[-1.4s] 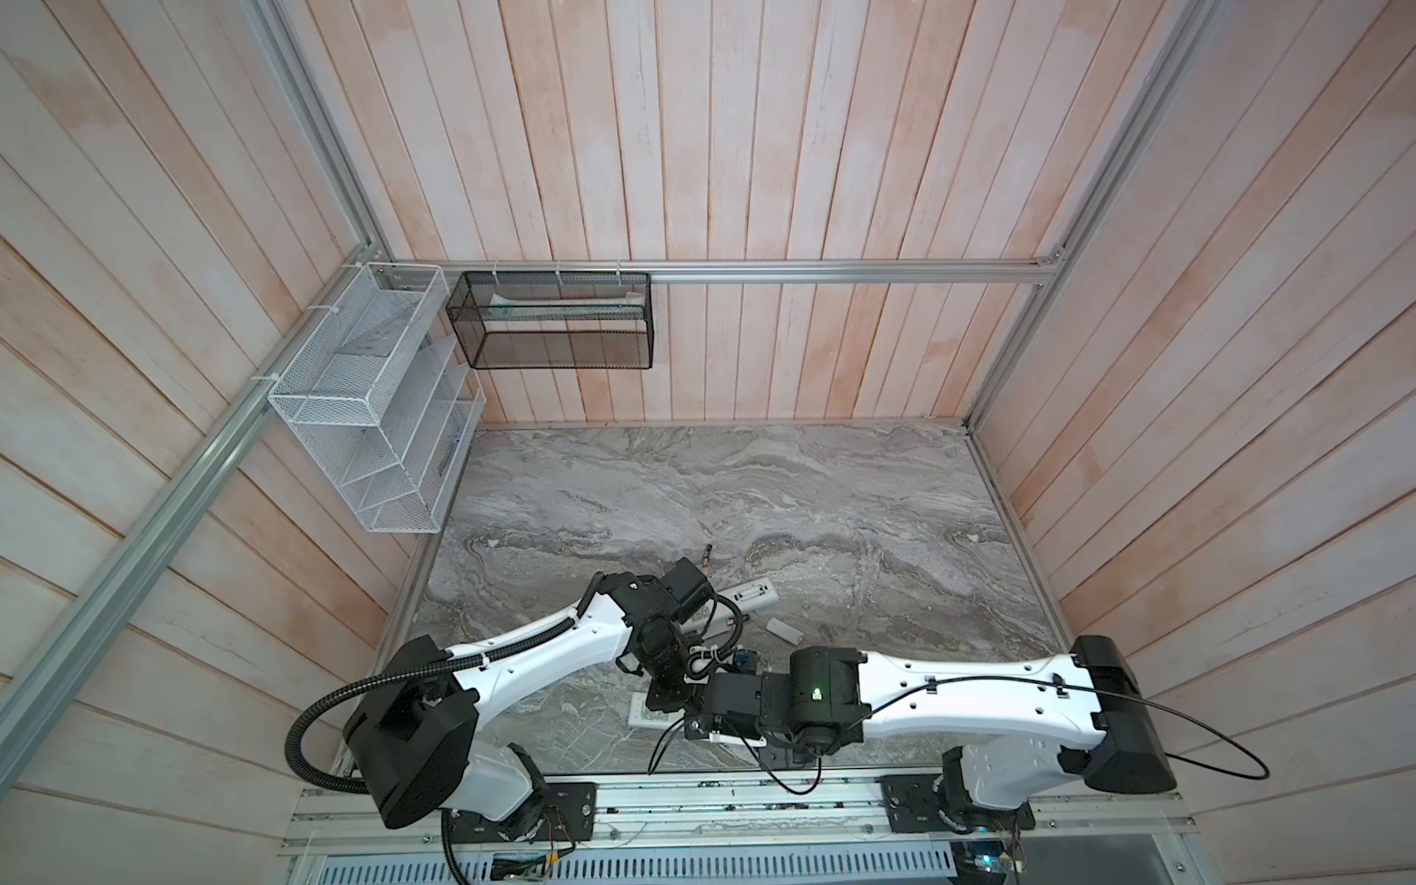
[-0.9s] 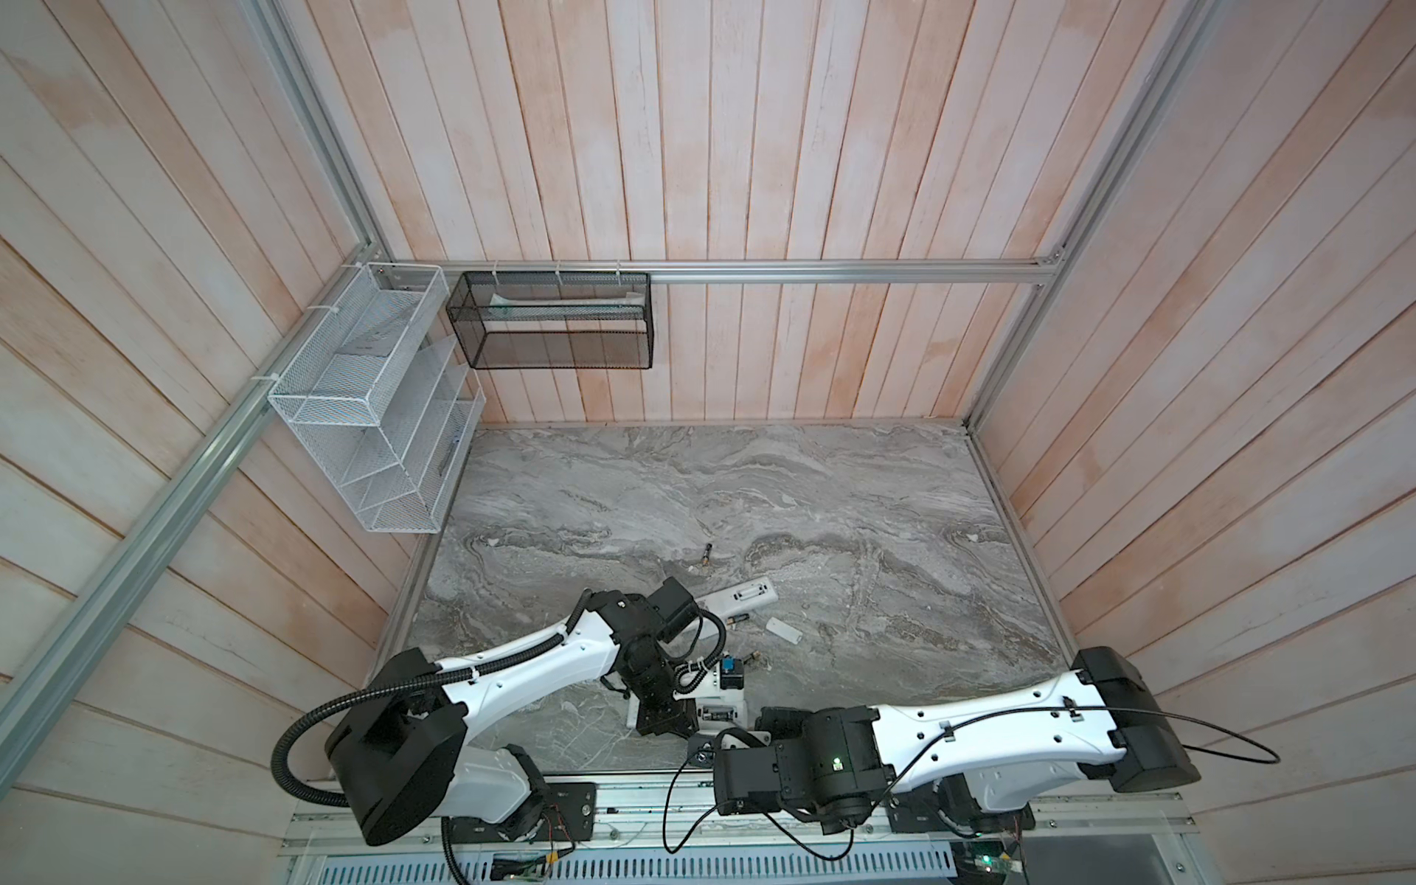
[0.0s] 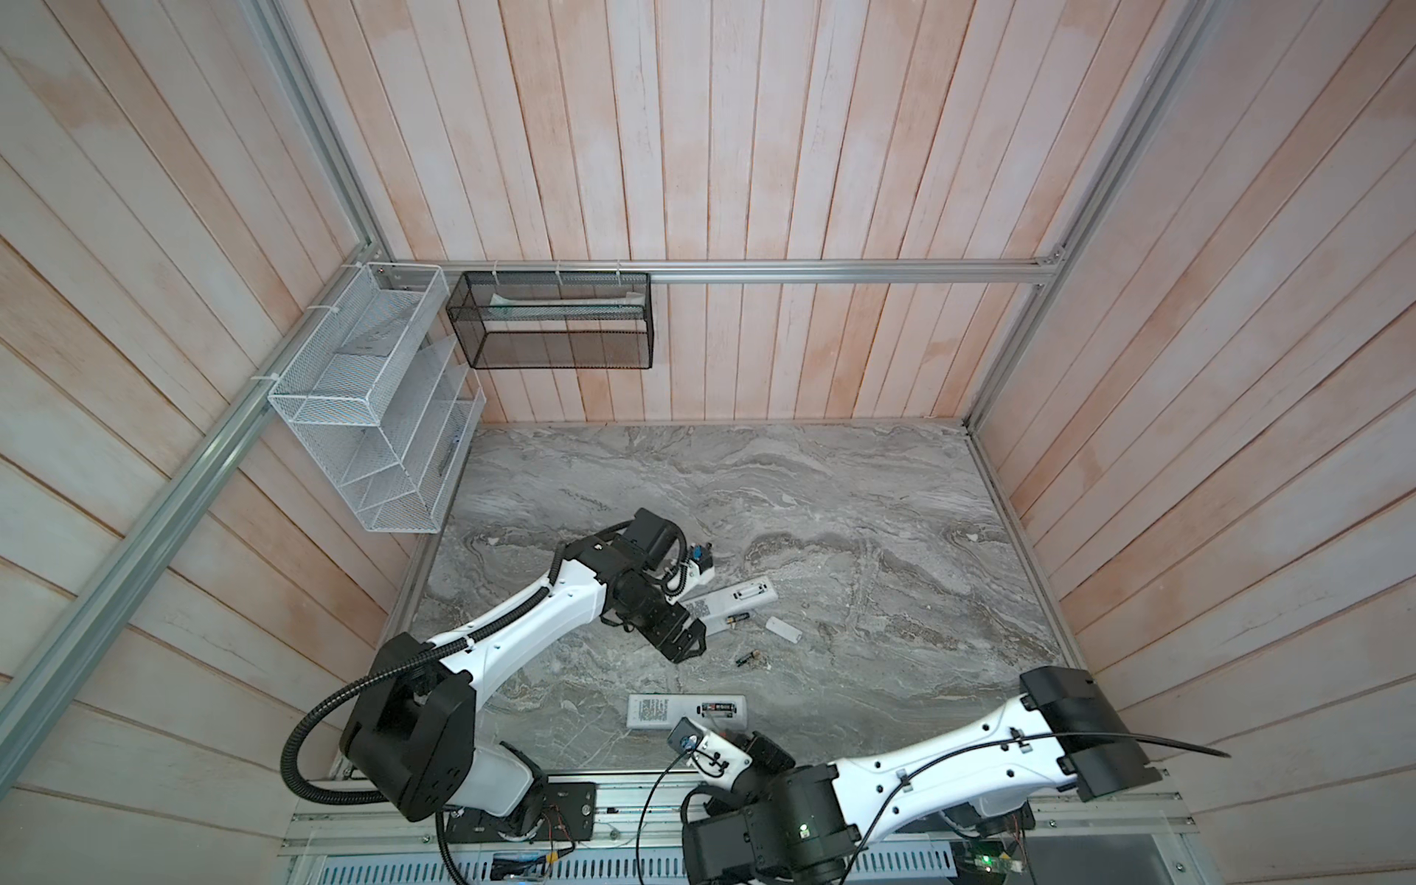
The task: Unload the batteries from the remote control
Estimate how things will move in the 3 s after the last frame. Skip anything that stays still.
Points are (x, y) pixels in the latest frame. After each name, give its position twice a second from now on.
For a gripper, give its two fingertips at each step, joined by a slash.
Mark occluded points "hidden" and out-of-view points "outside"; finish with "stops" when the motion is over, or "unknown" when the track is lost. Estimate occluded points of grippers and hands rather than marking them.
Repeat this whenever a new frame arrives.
orange-handled screwdriver: hidden hidden (878, 571) (841, 619) (821, 648) stops
robot's left gripper: (663, 616)/(701, 650) (630, 593)/(676, 609) (602, 560)/(652, 563) (545, 545)/(597, 538) (514, 544)/(567, 538) (541, 547)/(590, 551) (533, 539)/(584, 542)
robot's right gripper: (720, 746)/(731, 732) (781, 636)/(795, 627) (866, 555)/(878, 555) (869, 555)/(917, 548) (875, 541)/(922, 530) (884, 542)/(933, 535) (894, 538)/(946, 537)

